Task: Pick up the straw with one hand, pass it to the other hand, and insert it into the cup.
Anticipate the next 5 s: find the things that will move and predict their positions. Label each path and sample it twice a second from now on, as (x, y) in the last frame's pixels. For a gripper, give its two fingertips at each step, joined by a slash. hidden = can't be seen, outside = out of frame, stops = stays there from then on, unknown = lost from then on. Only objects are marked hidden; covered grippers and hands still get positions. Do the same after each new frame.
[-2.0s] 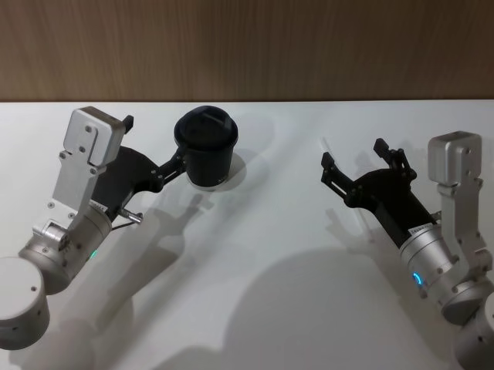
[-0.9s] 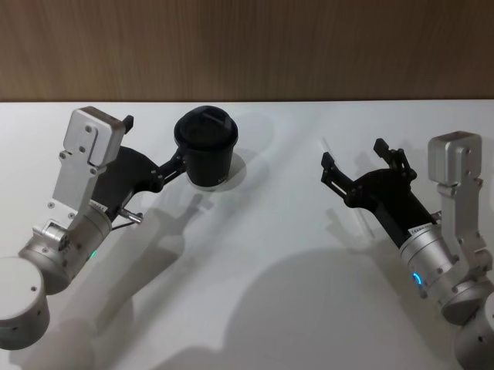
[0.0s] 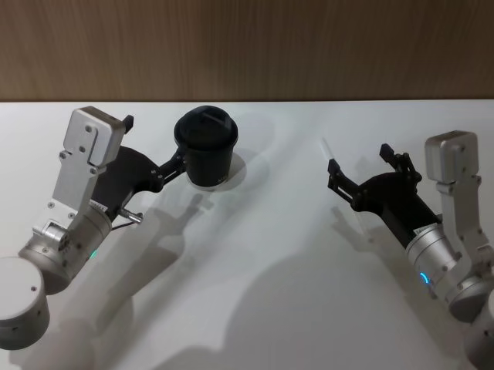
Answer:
white straw: (346, 188) (346, 188) (346, 188) (346, 188) (346, 188) (346, 188) (343, 189) (341, 181) (345, 156) (339, 119) (317, 90)
robot's right gripper: (334, 163)/(384, 148) (336, 179)/(385, 162) (335, 195)/(381, 179) (333, 207)/(378, 189) (333, 212)/(377, 193) (341, 209)/(367, 198) (352, 206)/(358, 204) (356, 203)/(358, 202) (364, 177)/(366, 177) (365, 146)/(366, 145) (347, 121)/(349, 119)

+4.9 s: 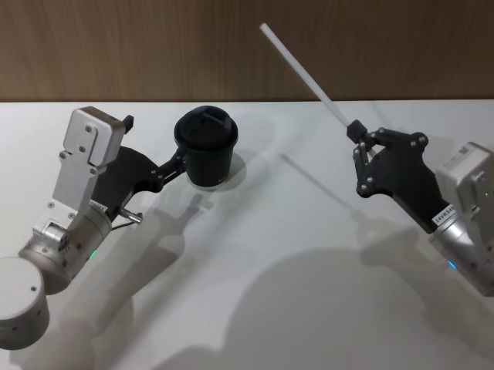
white straw: (321, 93) (299, 78) (280, 68) (272, 66) stops
robot's left gripper: (131, 118)/(182, 145) (131, 118)/(182, 145) (131, 118)/(182, 145) (136, 114)/(187, 140) (144, 106)/(191, 130) (156, 94)/(196, 111) (182, 60)/(210, 71) (210, 37)/(232, 44) (233, 30)/(256, 36) (247, 23)/(268, 28) (255, 22)/(265, 24)
robot's right gripper: (352, 125)/(353, 124) (330, 106)/(331, 104) (318, 101)/(320, 99) (313, 100)/(315, 98) stops

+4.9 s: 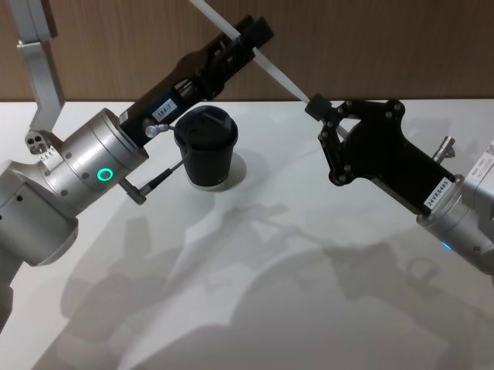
white straw: (269, 66) (266, 66) (266, 66) (265, 66) (247, 64) (223, 62) (195, 55) (183, 52) (175, 48) (168, 45) (172, 49)
robot's left gripper: (254, 21)/(266, 24) (256, 25)/(258, 26) (256, 26)/(257, 26) (256, 26)/(257, 26) (248, 31)/(249, 31) (224, 33)/(226, 34) (196, 24)/(198, 26) (174, 23)/(176, 24) stops
robot's right gripper: (311, 100)/(312, 98) (311, 100)/(312, 98) (311, 100)/(312, 98) (297, 108)/(318, 82) (285, 124)/(330, 67) (283, 128)/(334, 64) stops

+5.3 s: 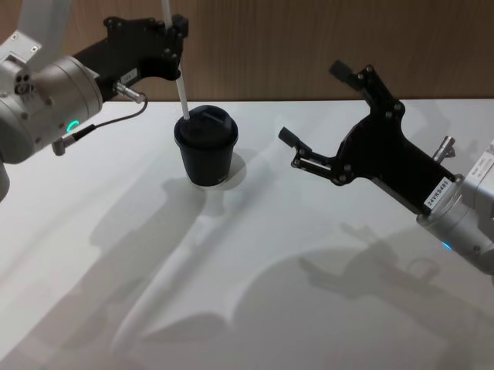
white straw: (175, 52) (177, 56) (179, 59) (180, 63) (182, 64) (184, 63) (183, 61) (180, 61) (182, 62) (185, 65) (189, 81)
robot's left gripper: (181, 21)/(183, 23) (183, 24)/(185, 26) (185, 31)/(187, 32) (186, 37)/(188, 38) (189, 38)/(191, 39) (191, 37)/(194, 38) (189, 33)/(191, 34) (185, 32)/(188, 33) (189, 34)/(191, 35) (191, 36)/(193, 37) (193, 41)/(195, 42)

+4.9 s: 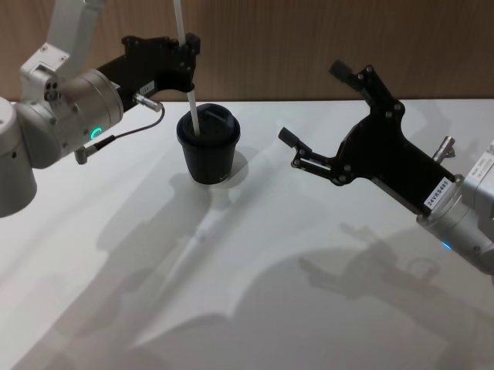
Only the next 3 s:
white straw: (187, 68) (193, 120) stops
robot's left gripper: (193, 40)/(195, 41) (191, 40)/(205, 47) (181, 35)/(218, 53) (173, 37)/(224, 63) (182, 44)/(230, 73) (195, 54)/(240, 84) (199, 57)/(243, 87)
robot's right gripper: (283, 128)/(334, 64) (283, 128)/(334, 64) (283, 128)/(334, 64) (285, 110)/(339, 52) (281, 85)/(336, 44) (266, 79)/(320, 50) (259, 80)/(312, 54)

